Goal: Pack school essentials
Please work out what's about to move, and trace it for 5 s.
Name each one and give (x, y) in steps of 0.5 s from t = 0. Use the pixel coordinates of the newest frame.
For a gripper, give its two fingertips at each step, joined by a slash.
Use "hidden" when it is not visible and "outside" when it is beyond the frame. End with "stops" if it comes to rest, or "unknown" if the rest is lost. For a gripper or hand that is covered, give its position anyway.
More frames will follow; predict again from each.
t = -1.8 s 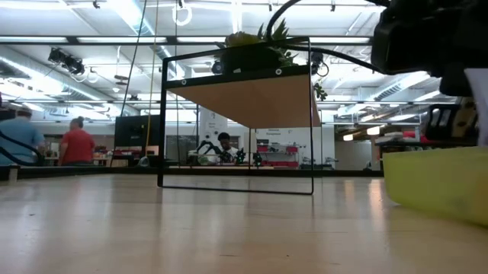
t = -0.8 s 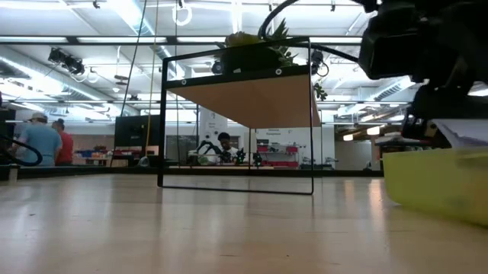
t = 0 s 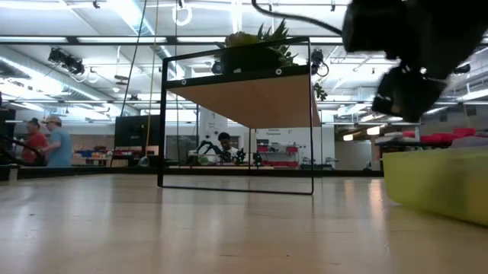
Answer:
robot's right gripper: (437, 83)/(414, 123) (384, 6)/(368, 53) outside outside outside outside outside outside outside outside outside

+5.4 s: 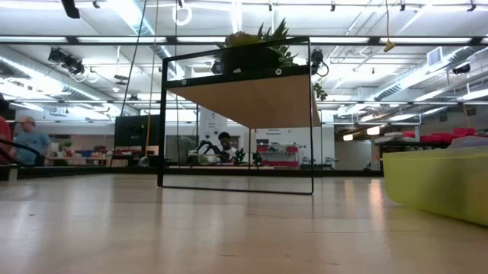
robot's left gripper: outside outside outside outside (143, 2)/(143, 2) (134, 1)/(134, 1) (133, 15)/(133, 15) (131, 46)/(131, 46) (134, 82)/(134, 82) stops
robot's right gripper: outside outside outside outside outside (375, 2)/(374, 5) (363, 41)/(363, 41) (360, 72)/(360, 72) (363, 98)/(363, 98) (372, 123)/(371, 123) (372, 123)/(372, 123)

